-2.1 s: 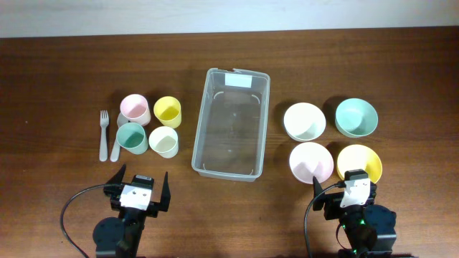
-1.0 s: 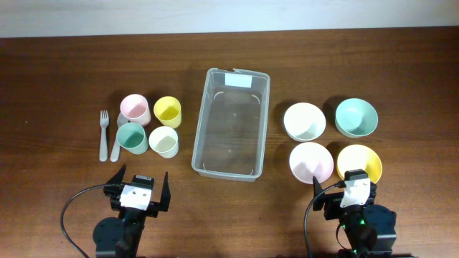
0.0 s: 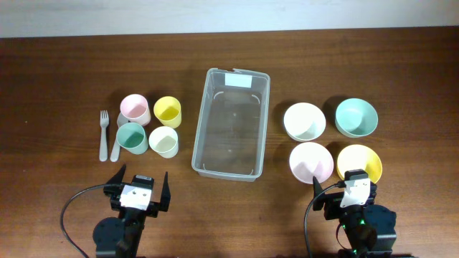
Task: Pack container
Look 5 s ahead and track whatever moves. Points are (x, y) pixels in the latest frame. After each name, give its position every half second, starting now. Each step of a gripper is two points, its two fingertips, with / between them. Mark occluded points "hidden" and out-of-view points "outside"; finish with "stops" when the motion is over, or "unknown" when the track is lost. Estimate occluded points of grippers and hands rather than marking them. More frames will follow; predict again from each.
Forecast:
yellow bowl: (359, 166) (359, 166) (359, 166) (359, 166) (359, 166) (359, 166) (357, 163) (330, 140) (282, 99) (237, 95) (237, 102)
robot's right gripper: (315, 177)/(351, 172) (301, 177)/(332, 167) (331, 143)/(371, 143) (364, 135)/(399, 151) (363, 158)/(388, 180) (356, 175)/(369, 188) (366, 182)/(366, 182) (384, 154)/(384, 154) (295, 100)/(295, 100) (250, 93)/(250, 93) (243, 90)/(253, 92)

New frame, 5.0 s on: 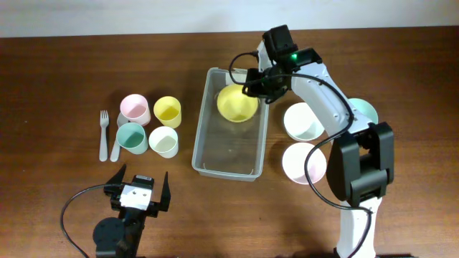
teal bowl: (356, 118) (356, 118) (356, 117) (356, 117) (355, 116) (365, 72) (242, 85) (234, 102) stops
robot's right gripper: (243, 90)/(253, 92) (323, 75)/(346, 82) (373, 113)/(392, 126) (365, 127)/(380, 137) (365, 133)/(365, 133) (375, 85)/(375, 85) (260, 86)/(260, 86) (244, 95)/(253, 96) (278, 82)/(293, 85) (326, 108)/(342, 114) (316, 126)/(330, 132)

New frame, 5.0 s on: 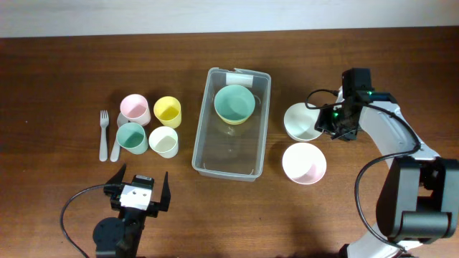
white bowl: (305, 122) (301, 100) (298, 78) (273, 87) (249, 97) (234, 102) stops
robot's right gripper: (316, 126)/(330, 132) (317, 129)/(317, 129) (316, 80)/(316, 80) (253, 86)/(253, 86) (244, 99)/(255, 100) (276, 73)/(279, 74) (236, 105)/(236, 105) (232, 111)/(232, 111) (216, 100)/(216, 100) (213, 117)/(213, 117) (210, 108)/(210, 108)

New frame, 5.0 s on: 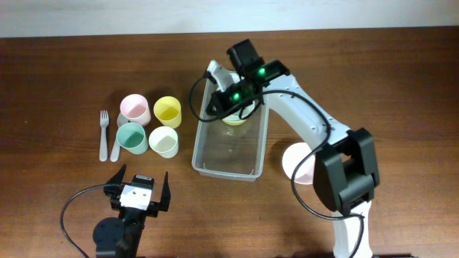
pink bowl: (304, 163) (304, 163) (304, 163) (304, 163) (304, 163) (304, 163) (304, 163) (304, 163) (302, 164) (297, 152) (288, 119)
robot's right gripper: (208, 110)/(208, 110) (221, 103)/(221, 103) (218, 115)/(218, 115) (219, 105)/(219, 105) (222, 109)/(222, 108) (230, 115)/(230, 115) (326, 92)/(339, 92) (329, 141)/(341, 144) (308, 173)/(321, 177) (309, 170)/(309, 170) (319, 90)/(319, 90)

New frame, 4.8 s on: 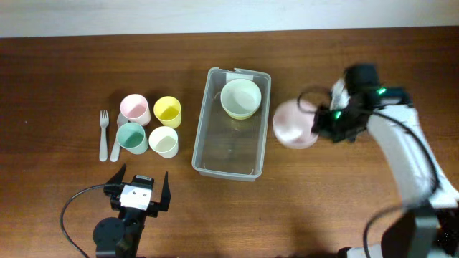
pink bowl: (296, 124) (271, 110) (246, 96) (237, 92) (239, 95) stops
robot's left gripper: (126, 165)/(165, 173) (126, 165)/(165, 173) (126, 165)/(165, 173) (126, 165)/(165, 173) (126, 165)/(165, 173) (126, 165)/(165, 173) (126, 165)/(165, 173) (126, 165)/(165, 173) (126, 164)/(165, 172) (118, 149)/(160, 157) (100, 77)/(142, 83)
robot's right gripper: (313, 129)/(313, 129) (275, 79)/(275, 79) (250, 88)/(250, 88) (249, 88)/(258, 89) (277, 72)/(284, 72) (245, 94)/(245, 94) (247, 105)/(247, 105) (332, 50)/(341, 53) (370, 59)/(404, 79) stops

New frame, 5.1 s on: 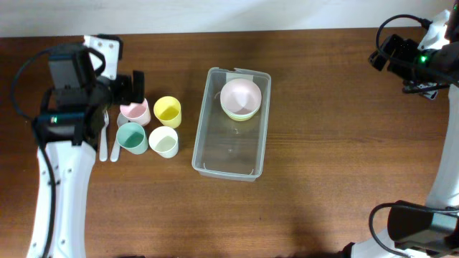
pink cup: (136, 110) (136, 110) (136, 110) (132, 108) (123, 87) (174, 75) (220, 123) (217, 132) (213, 129) stops
robot's left gripper: (97, 69)/(140, 74) (88, 106)/(123, 98) (99, 107)/(130, 99) (117, 108)/(123, 106) (110, 88)/(111, 88) (160, 77)/(161, 77) (210, 119)/(210, 119) (207, 126)/(208, 126) (201, 109)/(220, 114) (170, 87)/(194, 93) (139, 97)/(159, 96)

